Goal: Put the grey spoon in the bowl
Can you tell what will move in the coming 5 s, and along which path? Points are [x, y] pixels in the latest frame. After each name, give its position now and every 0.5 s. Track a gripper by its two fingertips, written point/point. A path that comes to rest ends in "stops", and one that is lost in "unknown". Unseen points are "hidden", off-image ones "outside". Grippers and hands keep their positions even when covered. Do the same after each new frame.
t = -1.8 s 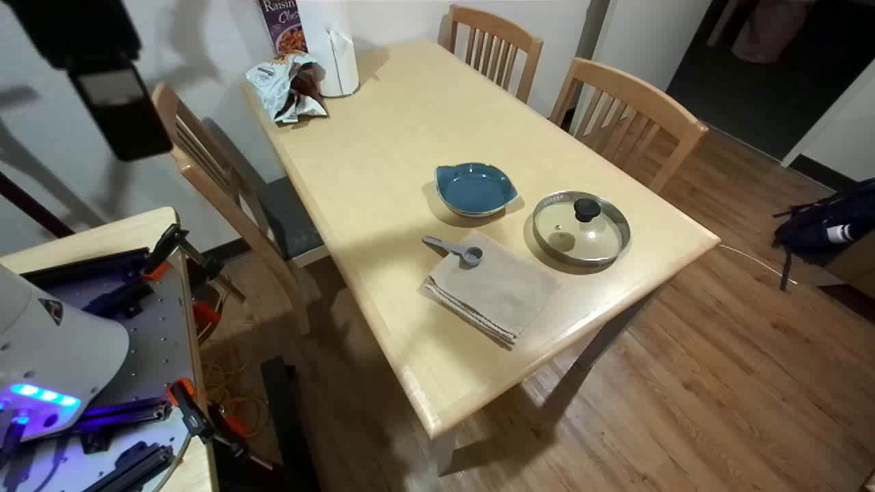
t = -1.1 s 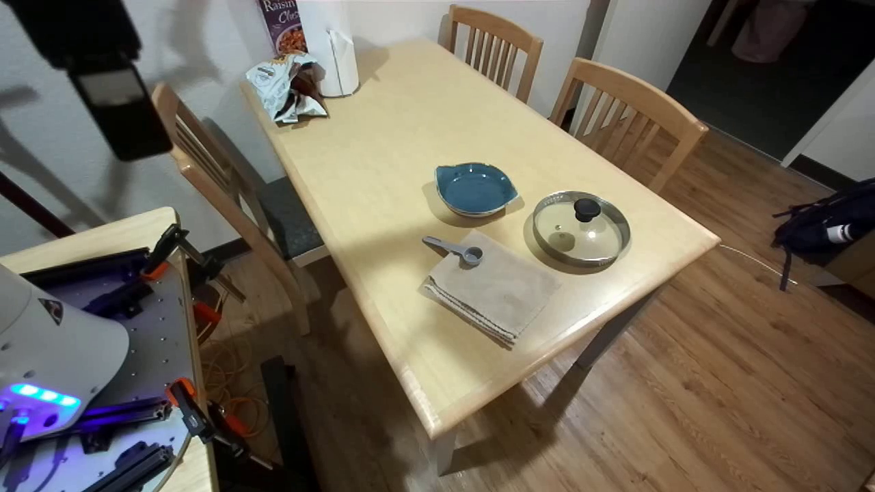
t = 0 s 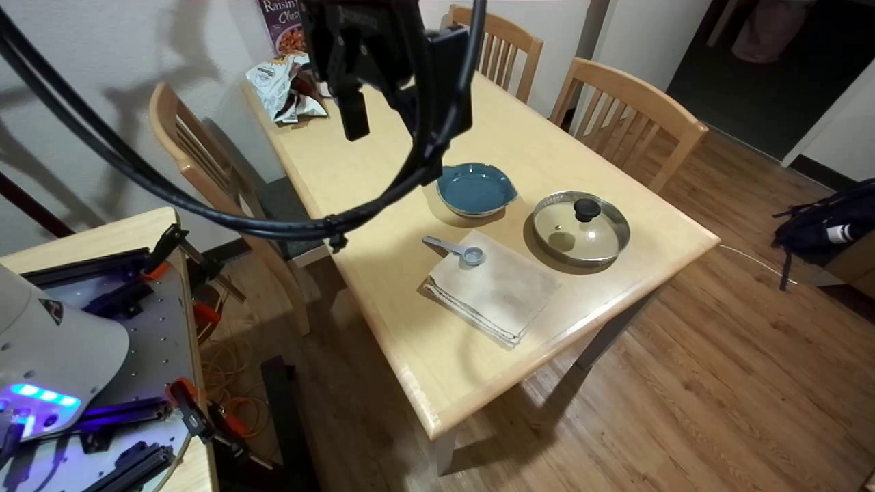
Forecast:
gripper: [427, 179]/[362, 140] [444, 159]/[406, 123] [434, 175]/[414, 142] [455, 185]/[445, 156] [448, 225]/[442, 199] [443, 211]/[438, 191] [436, 200]/[427, 184] [426, 219]/[431, 205] [421, 230]/[427, 216] [430, 253]/[447, 239] [442, 242]/[458, 228]

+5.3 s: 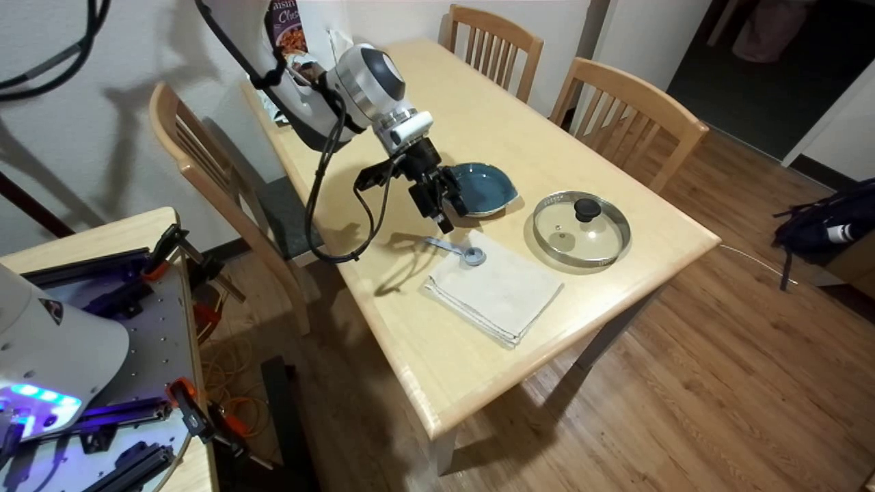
gripper: [451, 230]/[465, 215] [441, 222]/[452, 206] [434, 217]/[442, 196] [432, 207]/[442, 183] [421, 206]/[436, 180] [401, 234]/[424, 211] [415, 250]/[439, 226] [425, 251]/[447, 225] [428, 255]/[450, 230] [440, 251]/[459, 225] [435, 256]/[455, 233]

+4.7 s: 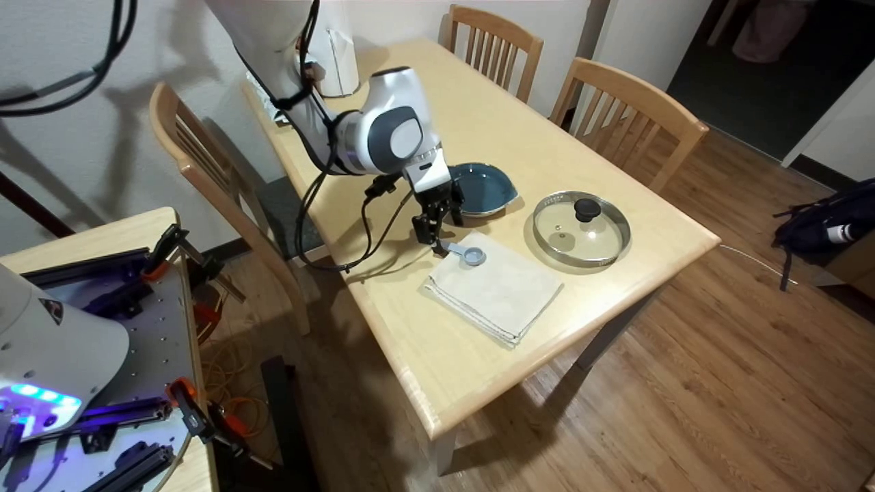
grey measuring spoon: [455, 250] [455, 250] [460, 235] [449, 206] [430, 191] [414, 211] [406, 220] stops
gripper: [439, 251]/[458, 226] [440, 253]/[455, 235] [448, 243]/[453, 237] [442, 205]/[445, 199] [416, 187]/[417, 181] [405, 203]/[404, 196] [409, 220]/[405, 199] [419, 221]/[417, 195] [403, 235]/[406, 209] [405, 228]/[408, 210] [409, 221]/[410, 215]

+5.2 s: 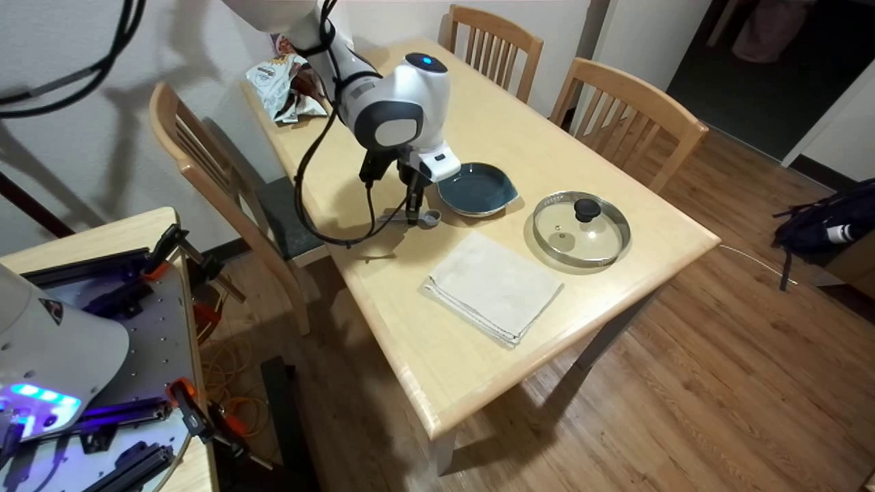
grey measuring spoon: [410, 219] [428, 204] [444, 202] [461, 225] [463, 224] [437, 183] [419, 162] [419, 168] [419, 172] [429, 177] [438, 182]
gripper: [412, 223]/[413, 217] [428, 208]/[429, 201] [446, 209]/[446, 202] [465, 240]/[464, 233] [475, 240]/[472, 234] [434, 178]/[431, 173] [423, 168]/[421, 163] [424, 172]/[422, 166] [423, 180]/[419, 174] [431, 184]/[428, 178] [442, 186]/[438, 180]

